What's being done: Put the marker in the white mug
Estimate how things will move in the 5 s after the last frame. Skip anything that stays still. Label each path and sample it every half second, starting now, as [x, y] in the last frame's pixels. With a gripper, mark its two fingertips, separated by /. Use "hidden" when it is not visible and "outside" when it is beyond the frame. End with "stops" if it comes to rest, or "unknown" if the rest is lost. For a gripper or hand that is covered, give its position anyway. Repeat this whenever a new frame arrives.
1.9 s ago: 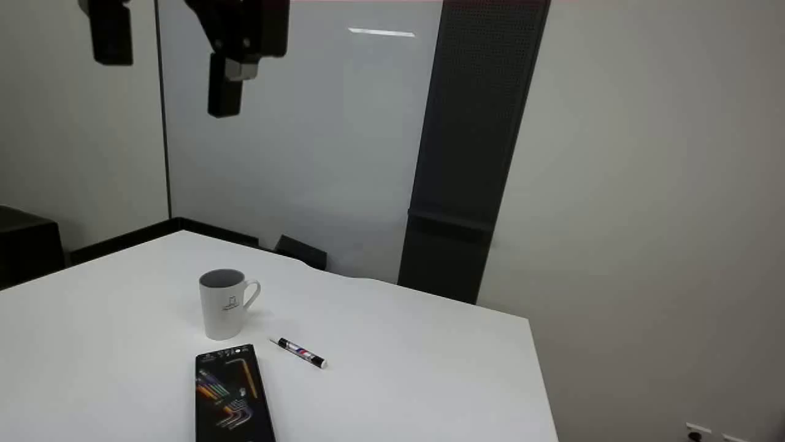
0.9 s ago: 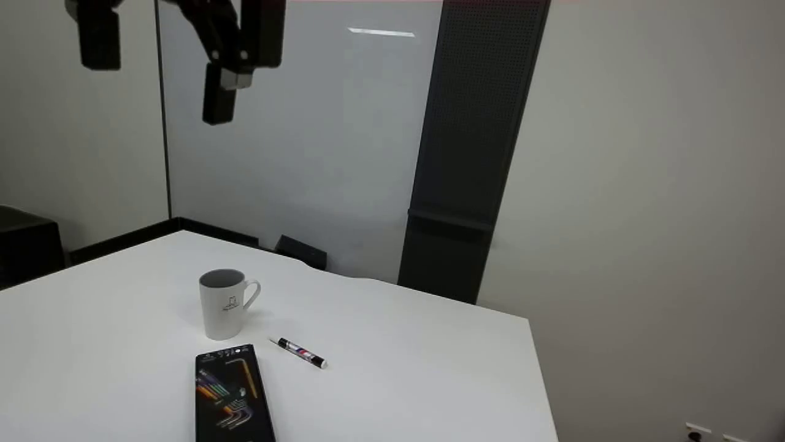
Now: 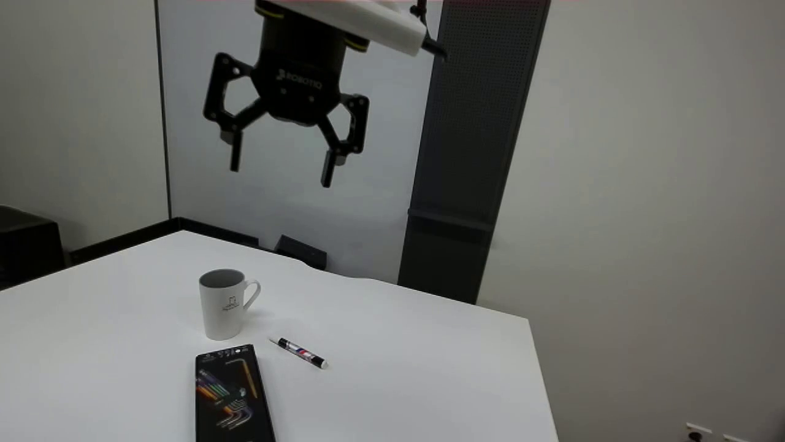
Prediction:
gripper: [324, 184]/[243, 170] [334, 190]/[279, 185] [359, 193]/[327, 202] [345, 186]/[315, 197] [346, 187]/[316, 197] [338, 196]/[310, 212] [317, 221]/[290, 241] [310, 248]/[283, 269] [305, 285]/[278, 307] [308, 296]/[283, 319] [310, 295]/[285, 319]

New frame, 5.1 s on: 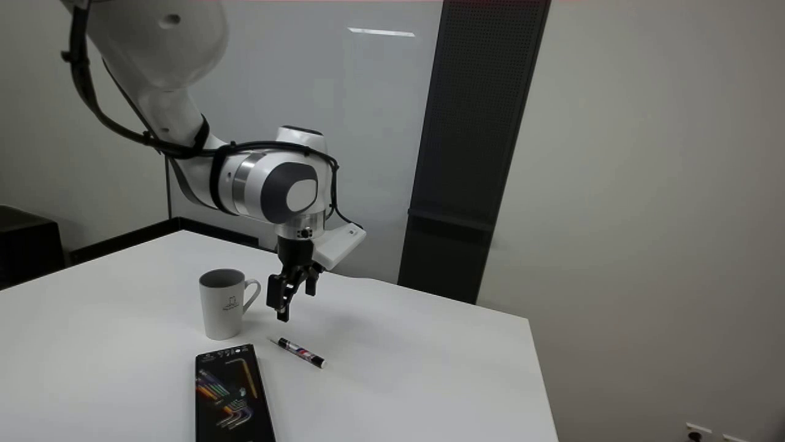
black and white marker: [298, 352] [298, 352] [298, 352] [298, 352] [298, 352] [298, 352] [298, 351] [308, 348] [322, 325] [328, 284] [321, 252]
gripper: [310, 295]/[285, 319] [309, 293]/[285, 318] [307, 305]/[283, 331] [304, 314]/[279, 340] [301, 323]/[276, 349] [296, 326]/[270, 352] [292, 332]/[274, 351] [295, 336]/[287, 345] [308, 328]/[299, 336] [317, 276]/[310, 283] [307, 237]/[299, 243]

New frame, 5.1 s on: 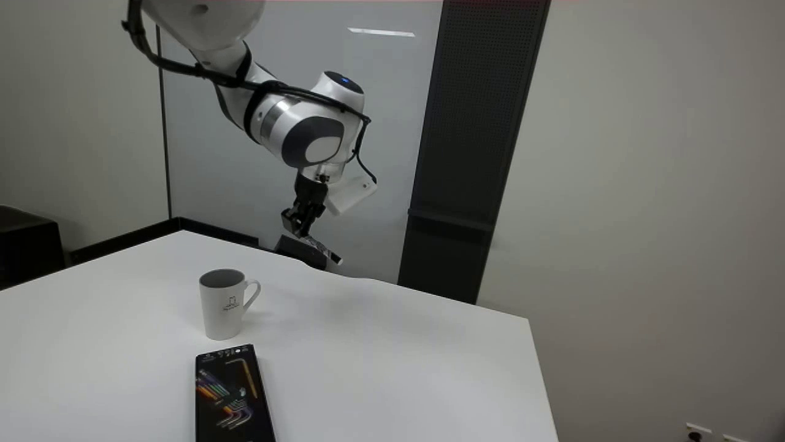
black and white marker: [318, 246] [298, 239] [265, 228] [236, 229] [222, 233] [220, 236] [219, 247] [217, 266] [217, 298] stops
gripper: [305, 232]/[296, 238] [284, 218]/[275, 222] [251, 206]/[242, 210] [227, 210]/[218, 213] [210, 214]/[201, 217] [213, 216]/[205, 220] [212, 227]/[204, 232] [212, 241]/[203, 245] [218, 239]/[202, 247] [227, 241]/[207, 257] [247, 218]/[238, 236]

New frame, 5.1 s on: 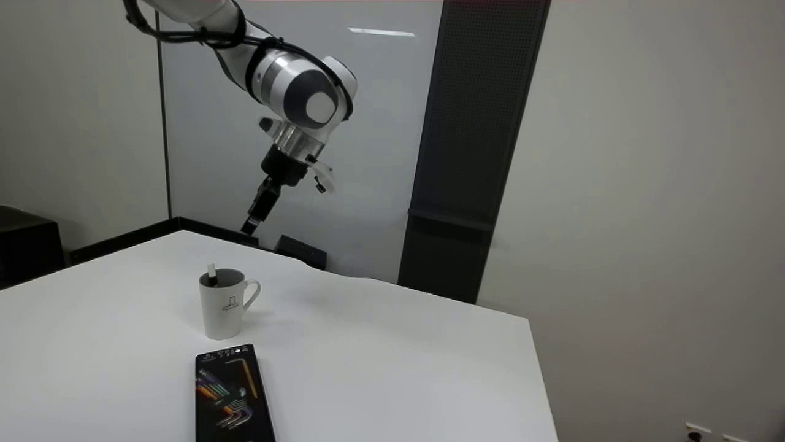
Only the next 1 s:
gripper: [253, 217]/[248, 233] [273, 217]/[285, 229] [269, 204]/[296, 212]

